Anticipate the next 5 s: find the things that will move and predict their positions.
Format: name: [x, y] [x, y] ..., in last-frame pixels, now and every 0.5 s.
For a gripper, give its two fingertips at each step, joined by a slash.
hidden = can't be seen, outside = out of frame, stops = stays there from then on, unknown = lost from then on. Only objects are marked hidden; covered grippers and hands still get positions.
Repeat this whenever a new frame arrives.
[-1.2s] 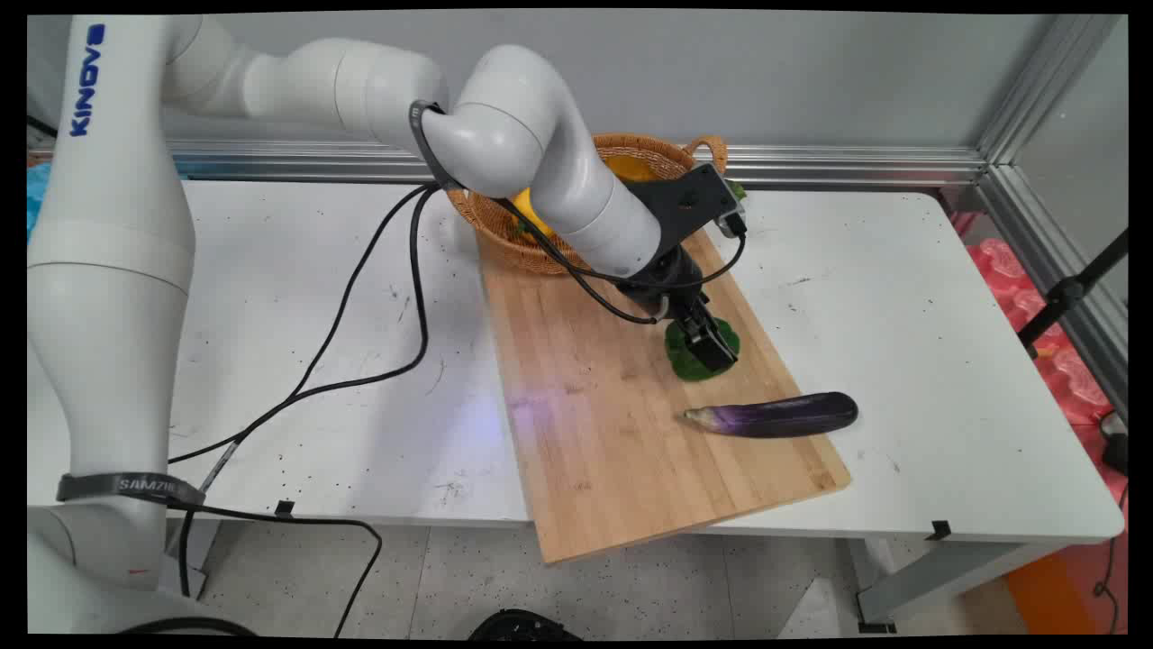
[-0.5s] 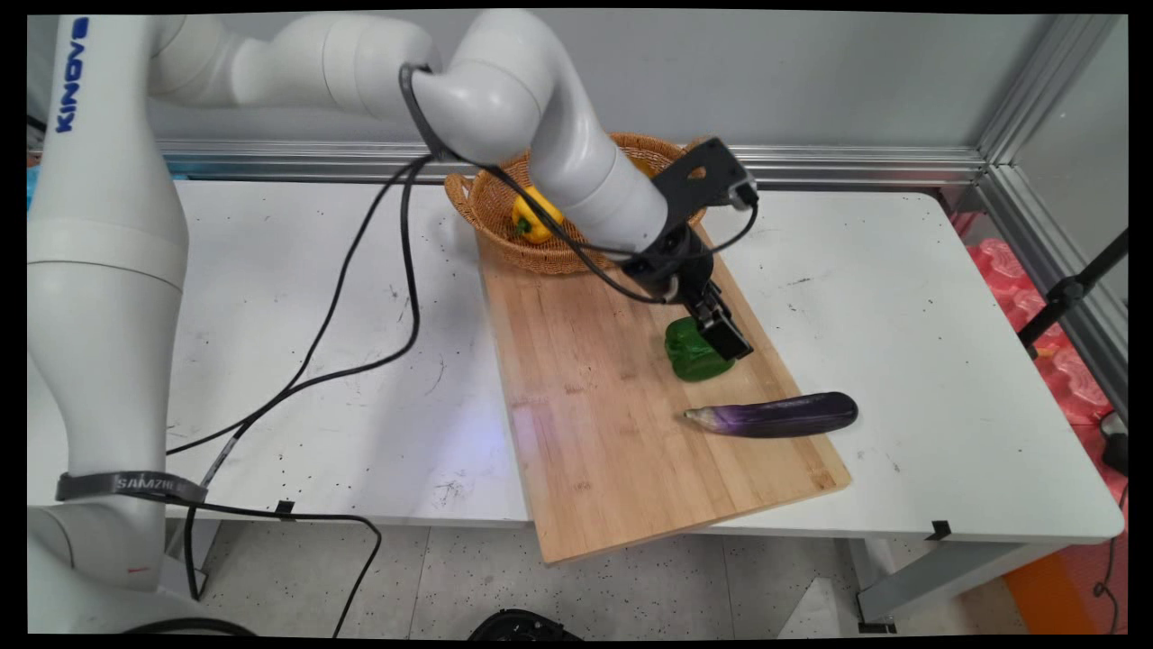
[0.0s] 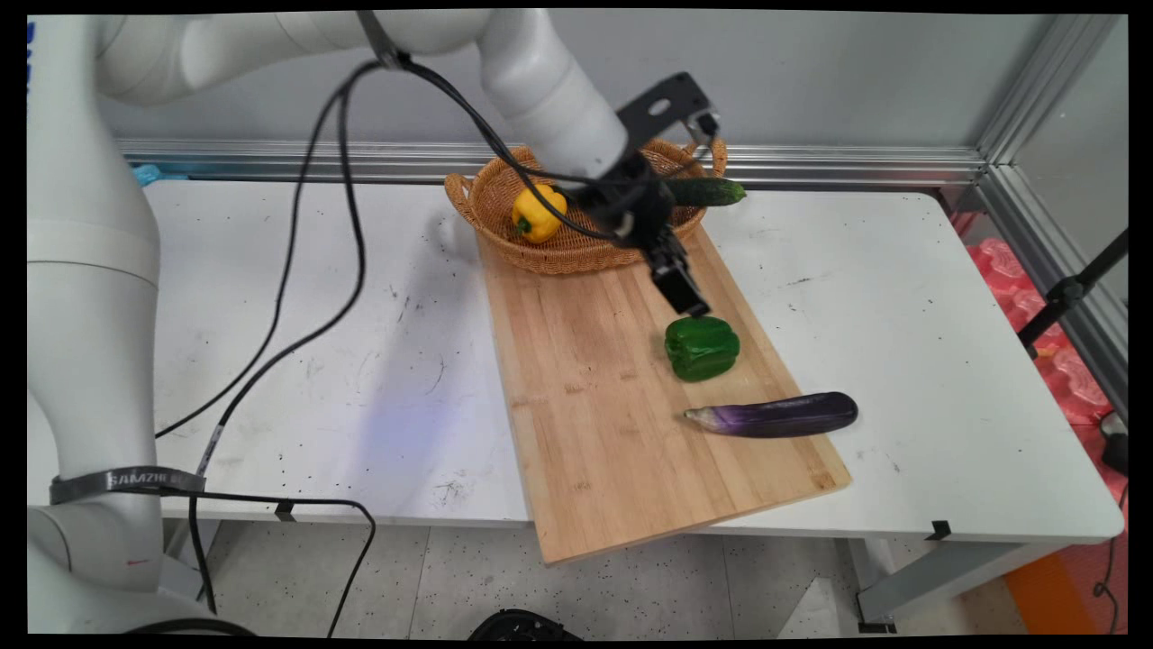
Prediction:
long green cucumber: [649, 193] [649, 193] [649, 193] [649, 193] [649, 193] [649, 193] [649, 192] [652, 190] [669, 180] [689, 168] [710, 157]
black robot gripper: [690, 315]/[683, 274] [611, 287]/[603, 244] [606, 243]/[600, 203] [607, 198]/[603, 162] [625, 196]/[622, 161] [639, 207]/[635, 173] [652, 208]/[646, 179] [660, 201]/[654, 180] [681, 191]/[675, 170] [706, 179]/[700, 158] [731, 168]/[724, 146]

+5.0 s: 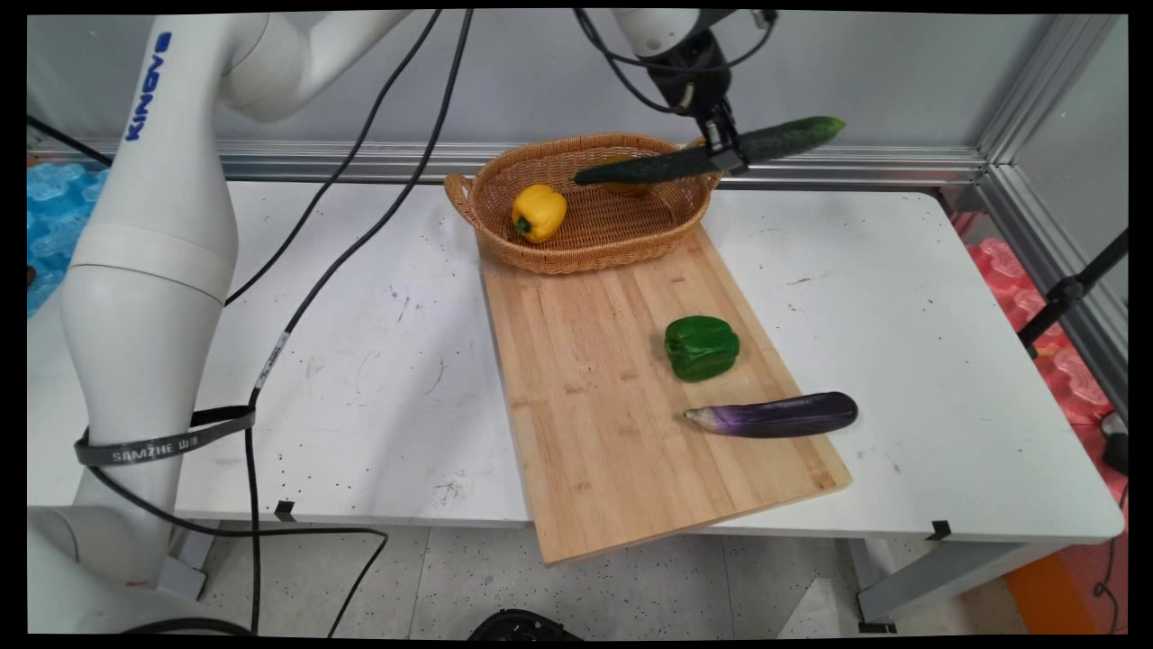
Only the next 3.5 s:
long green cucumber: [710, 157] [734, 189] [716, 220] [675, 250] [652, 270] [644, 284] [645, 295] [649, 301]
black robot gripper: [731, 168]/[724, 146] [762, 201]/[753, 174] [755, 230]/[745, 202] [717, 257]/[706, 231] [692, 276]/[681, 251] [681, 285]/[670, 263] [683, 294]/[671, 272] [688, 299]/[676, 278]

